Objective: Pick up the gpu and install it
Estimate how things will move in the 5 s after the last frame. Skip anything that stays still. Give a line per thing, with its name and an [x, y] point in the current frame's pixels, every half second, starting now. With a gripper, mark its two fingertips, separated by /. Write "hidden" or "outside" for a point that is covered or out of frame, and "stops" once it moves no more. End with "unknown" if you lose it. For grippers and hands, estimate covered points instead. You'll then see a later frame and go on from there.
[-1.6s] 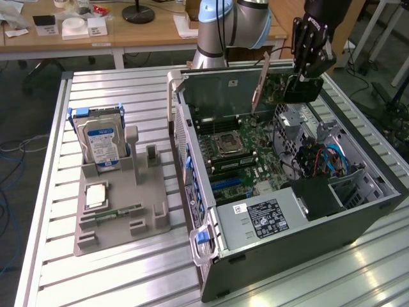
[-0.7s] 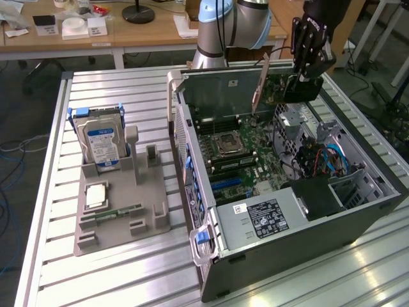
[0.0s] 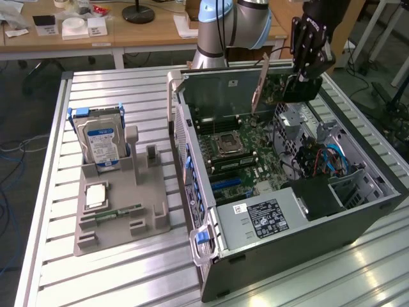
graphics card: [289, 87] [288, 87] [287, 87] [284, 88] [284, 88] [283, 88] [283, 89] [282, 89] stops
black two-finger gripper: [302, 82]/[301, 77] [301, 81]/[300, 76] [300, 82]/[299, 76] [298, 82]/[297, 77] [297, 83]/[296, 78] [297, 83]/[296, 78] [296, 84]/[295, 79] [295, 85]/[294, 79] stops

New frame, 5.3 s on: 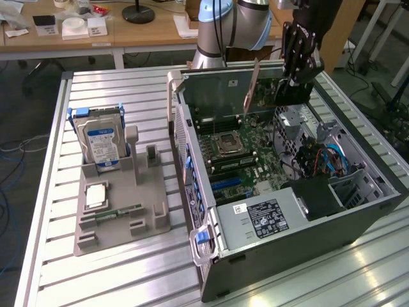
graphics card: [280, 91] [279, 94] [277, 97] [277, 99] stops
black two-finger gripper: [293, 87]/[292, 82] [292, 90]/[291, 85] [291, 93]/[290, 88] [290, 95]/[289, 90] stops

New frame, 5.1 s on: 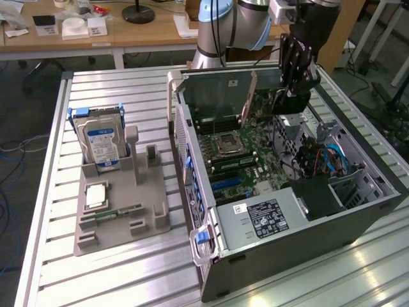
graphics card: [277, 102] [277, 102] [278, 103] [278, 104] [278, 105] [278, 105] [278, 106] [279, 107] [279, 108] stops
black two-finger gripper: [291, 98]/[289, 93] [291, 98]/[289, 93] [291, 99]/[290, 94] [291, 101]/[290, 95] [291, 101]/[290, 96] [291, 101]/[290, 96] [292, 102]/[291, 97] [293, 103]/[292, 98] [293, 104]/[292, 99] stops

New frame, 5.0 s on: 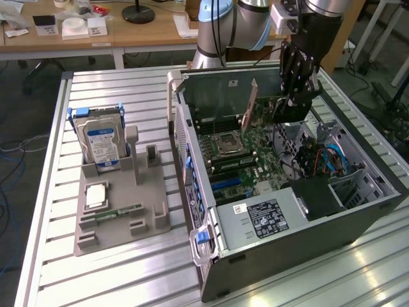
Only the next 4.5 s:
graphics card: [278, 111] [276, 111] [273, 113] [270, 115] [267, 117] [265, 118] [265, 120] [264, 121] stops
black two-finger gripper: [292, 107]/[291, 102] [290, 107]/[289, 102] [287, 109]/[286, 104] [283, 111]/[282, 106] [280, 113]/[279, 108] [278, 115]/[277, 110] [278, 116]/[276, 111] [277, 118]/[276, 113] stops

